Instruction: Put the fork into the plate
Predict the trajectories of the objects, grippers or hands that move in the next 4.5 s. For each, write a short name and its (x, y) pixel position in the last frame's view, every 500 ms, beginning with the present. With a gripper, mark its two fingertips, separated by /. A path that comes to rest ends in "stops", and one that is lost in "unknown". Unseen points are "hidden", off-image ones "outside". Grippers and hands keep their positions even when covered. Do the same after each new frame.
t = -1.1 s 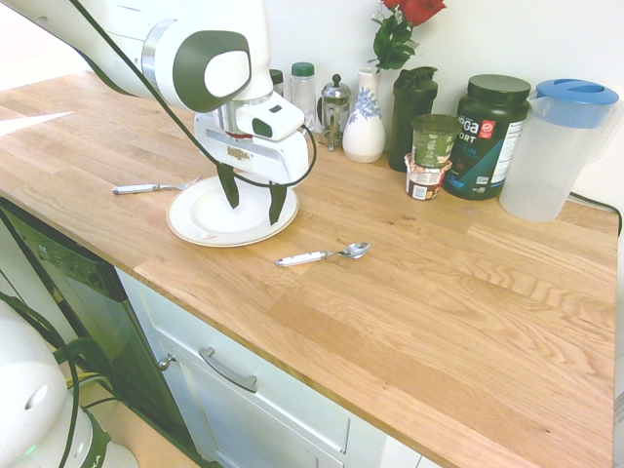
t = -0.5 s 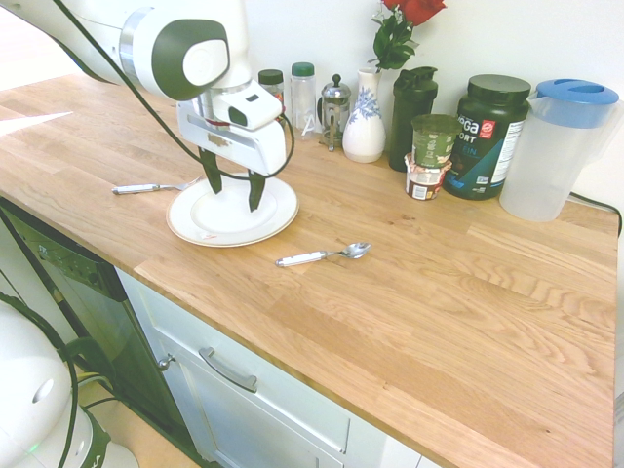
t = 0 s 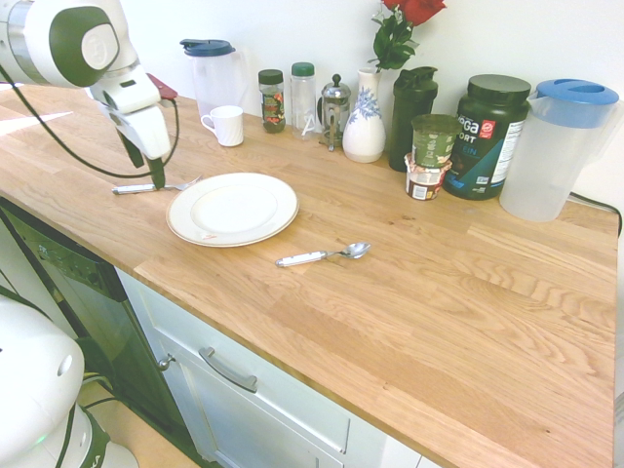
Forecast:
metal fork with white handle: (157, 187) (157, 187) (157, 187) (157, 187) (158, 185) (160, 179) (178, 176) (199, 189) (220, 199) (230, 207)
gripper: (167, 184)/(146, 165) (136, 193)/(128, 172) (146, 189)/(141, 168) (145, 191)/(142, 174) (148, 188)/(147, 179) (148, 182)/(148, 180) (167, 149)/(167, 148) (188, 184)/(188, 184) (210, 199)/(209, 198) (221, 208)/(221, 207)

